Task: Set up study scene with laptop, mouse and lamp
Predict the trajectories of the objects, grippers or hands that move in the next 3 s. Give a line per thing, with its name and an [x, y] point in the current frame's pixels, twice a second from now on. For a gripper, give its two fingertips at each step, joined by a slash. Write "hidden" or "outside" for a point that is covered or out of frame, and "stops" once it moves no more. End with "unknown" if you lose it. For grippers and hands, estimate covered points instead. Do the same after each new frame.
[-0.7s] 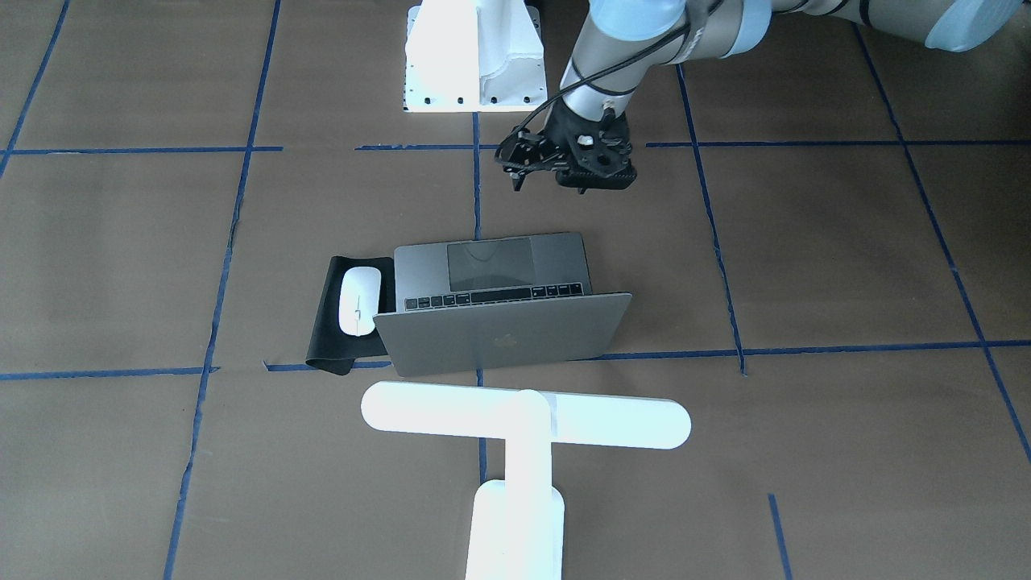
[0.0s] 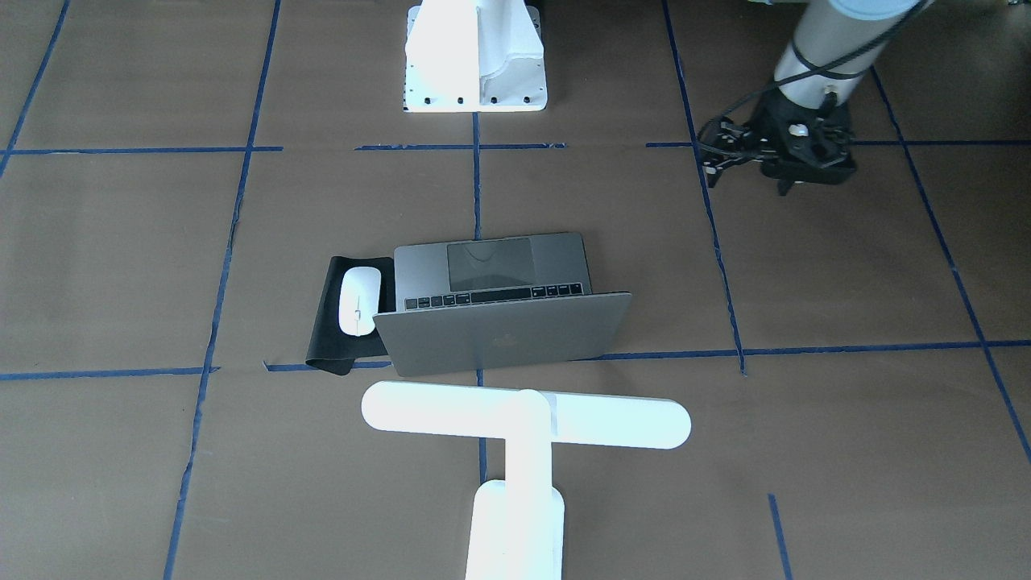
robot's left gripper: [774, 191]/[709, 184] [947, 191]/[881, 183] outside/[992, 171] outside stops

